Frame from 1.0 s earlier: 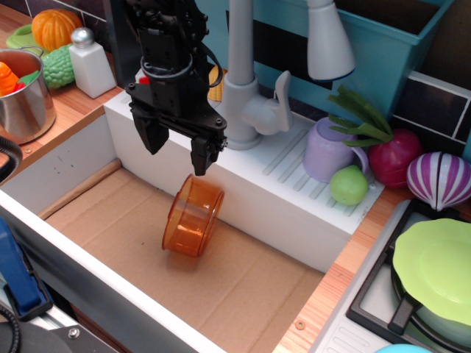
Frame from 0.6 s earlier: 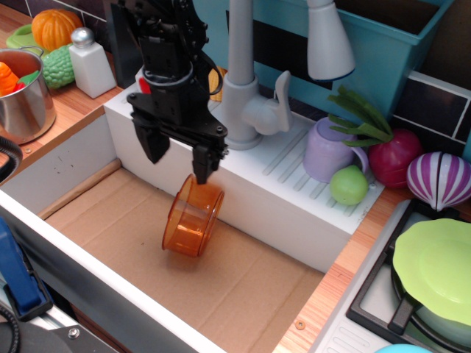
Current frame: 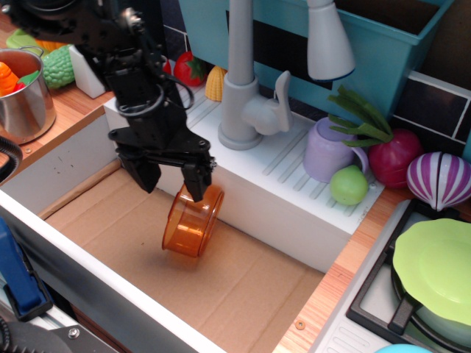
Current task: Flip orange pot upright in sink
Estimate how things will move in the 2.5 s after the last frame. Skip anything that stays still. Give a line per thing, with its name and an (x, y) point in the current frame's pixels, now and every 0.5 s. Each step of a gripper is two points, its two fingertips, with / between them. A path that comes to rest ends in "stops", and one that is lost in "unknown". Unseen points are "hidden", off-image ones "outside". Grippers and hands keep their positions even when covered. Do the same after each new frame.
translucent orange pot: (193, 216) (193, 216) (193, 216) (178, 210) (174, 221) (174, 220)
black robot gripper: (149, 192)/(197, 201) (157, 190)/(203, 199) (156, 198)/(199, 205) (166, 199)/(197, 206) (188, 200)/(196, 201) (193, 209)/(201, 213)

